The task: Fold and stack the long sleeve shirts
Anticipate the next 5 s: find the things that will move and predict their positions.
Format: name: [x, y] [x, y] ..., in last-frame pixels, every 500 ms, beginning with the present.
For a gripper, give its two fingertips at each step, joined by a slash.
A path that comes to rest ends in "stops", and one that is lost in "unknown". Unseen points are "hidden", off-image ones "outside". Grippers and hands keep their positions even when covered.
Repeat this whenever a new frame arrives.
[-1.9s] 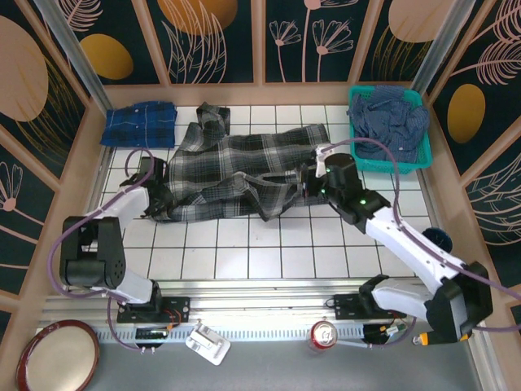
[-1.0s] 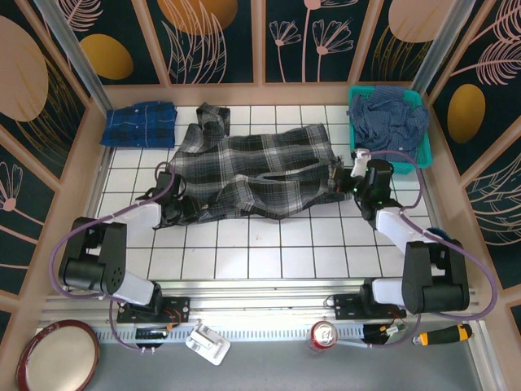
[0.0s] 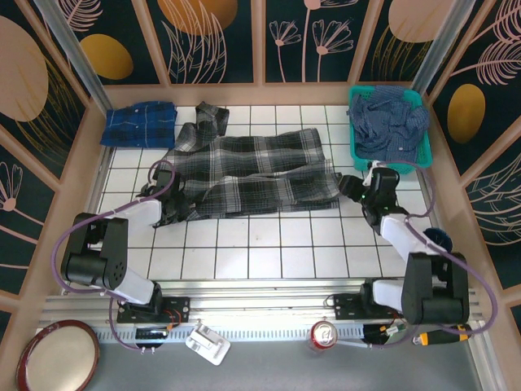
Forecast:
grey plaid long sleeve shirt: [243, 173] [242, 173] [241, 173] [242, 181] [245, 192] [248, 201] [250, 203] [251, 204] [250, 193] [250, 182] [251, 198]
robot's left gripper: [176, 209]/[176, 209] [175, 212]/[175, 212] [176, 214]/[177, 214] [170, 191]/[188, 181] [181, 210]/[197, 202] [170, 219]/[194, 204] [183, 150]/[208, 140] [206, 143]/[211, 142] [203, 122]/[203, 122] [197, 121]/[197, 121] [191, 178]/[191, 178]
robot's right gripper: [345, 181]/[360, 186] [283, 189]/[301, 190] [311, 200]/[328, 204] [289, 180]/[306, 183] [302, 196]/[317, 201] [320, 207]/[338, 217] [313, 155]/[335, 159] [322, 154]/[328, 155] [329, 143]/[329, 143] [343, 134]/[343, 134] [339, 172]/[339, 173]

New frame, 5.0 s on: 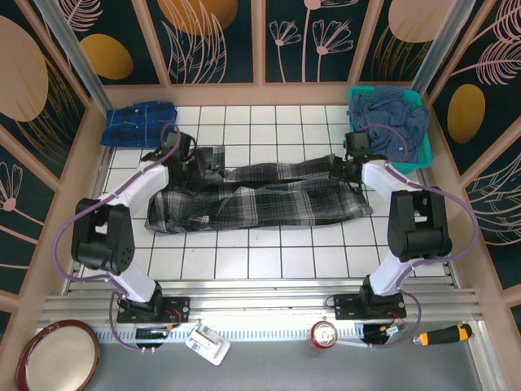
robot's left gripper: [191, 177]/[191, 177] [202, 191]/[202, 191] [195, 198]/[202, 196] [176, 171]/[204, 162] [184, 154]/[206, 148] [204, 153]/[226, 151] [216, 152]/[217, 152] [205, 94]/[205, 94] [223, 96]/[223, 96] [202, 107]/[222, 99] [178, 137]/[200, 124]
robot's right gripper: [339, 172]/[339, 173] [345, 169]/[346, 169] [346, 185]/[353, 187] [305, 177]/[312, 177] [308, 185]/[315, 186] [299, 182]/[309, 183] [297, 178]/[310, 179] [259, 161]/[278, 160] [220, 140]/[242, 135] [247, 114]/[248, 114] [272, 175]/[288, 160]

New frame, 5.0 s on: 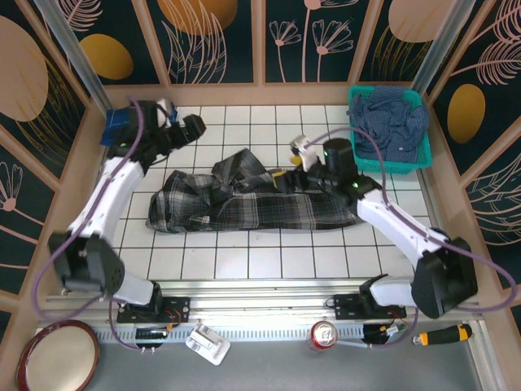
robot's left gripper: [179, 138]/[201, 125] [214, 145]/[232, 141] [180, 144]/[196, 131] [179, 144]/[195, 131] [169, 164]/[184, 150] [195, 195]/[207, 187] [199, 200]/[207, 195] [204, 197]/[210, 192] [182, 173]/[190, 165] [170, 169]/[183, 158] [172, 177]/[187, 165]
robot's right gripper: [273, 176]/[289, 161] [264, 155]/[284, 161] [230, 151]/[240, 156] [217, 146]/[218, 146] [212, 227]/[218, 218] [237, 180]/[255, 181] [217, 185]/[233, 187] [219, 201]/[235, 201] [213, 207]/[216, 205] [224, 160]/[224, 160] [240, 160]/[240, 160]

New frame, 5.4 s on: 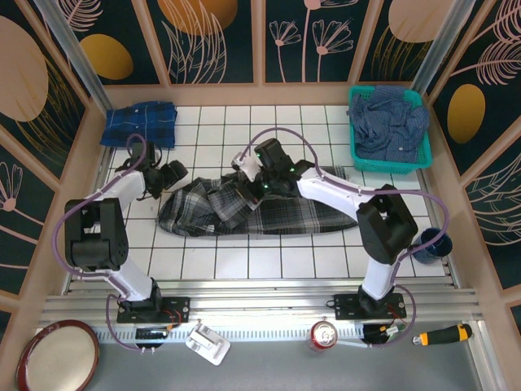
robot's left gripper: [165, 187]/[182, 174] [173, 205]/[173, 204] [167, 207]/[167, 207] [163, 205]/[163, 205] [157, 204]/[157, 204] [155, 205]/[155, 205] stops
robot's right gripper: [239, 190]/[239, 190] [257, 211]/[261, 207] [253, 215]/[268, 207] [250, 214]/[254, 213] [301, 157]/[302, 157] [334, 153]/[335, 153] [341, 156]/[368, 162] [303, 163]/[320, 172] [299, 167]/[313, 174] [306, 156]/[307, 156] [307, 167]/[308, 167]

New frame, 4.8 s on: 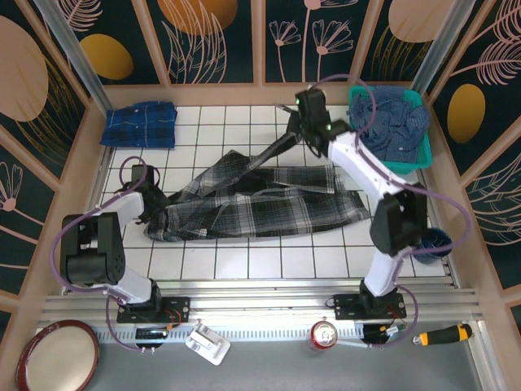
grey plaid long sleeve shirt: [259, 200] [259, 202] [257, 203] [255, 203] [255, 203] [255, 203] [255, 203] [255, 203] [258, 202] [267, 204] [269, 204]
robot's left gripper: [156, 208]/[156, 208] [156, 208]/[156, 208] [153, 206]/[153, 206] [149, 204]/[149, 204] [149, 204]/[149, 204] [149, 204]/[149, 204] [148, 205]/[151, 203] [147, 167]/[168, 153] [225, 169]/[242, 163] [207, 176]/[223, 171] [205, 195]/[224, 188]
robot's right gripper: [300, 122]/[301, 122] [329, 196]/[343, 202] [299, 174]/[320, 177] [337, 186]/[345, 187] [340, 185]/[358, 195] [350, 188]/[350, 189] [357, 196]/[361, 199] [307, 174]/[321, 179] [317, 182]/[328, 188] [331, 187]/[343, 194] [300, 180]/[315, 183]

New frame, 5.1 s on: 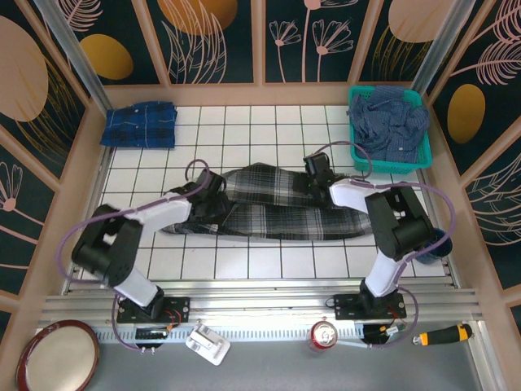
grey plaid long sleeve shirt: [269, 204] [273, 201] [273, 202] [270, 204] [256, 206] [245, 208] [245, 208] [248, 208] stops
robot's left gripper: [204, 211]/[223, 204] [215, 157]/[231, 151] [216, 123]/[237, 116] [216, 175]/[230, 169] [222, 142]/[238, 136] [179, 172]/[200, 162] [180, 224]/[198, 214] [186, 236]/[203, 226] [187, 235]/[204, 226] [191, 240]/[207, 231] [200, 259]/[215, 252]
robot's right gripper: [299, 182]/[314, 185] [301, 206]/[318, 208] [286, 209]/[304, 210] [271, 209]/[287, 210] [249, 222]/[265, 224] [256, 242]/[270, 242] [254, 256]/[265, 256] [267, 258]/[268, 258] [277, 259]/[277, 259] [273, 260]/[281, 259] [273, 279]/[294, 277]

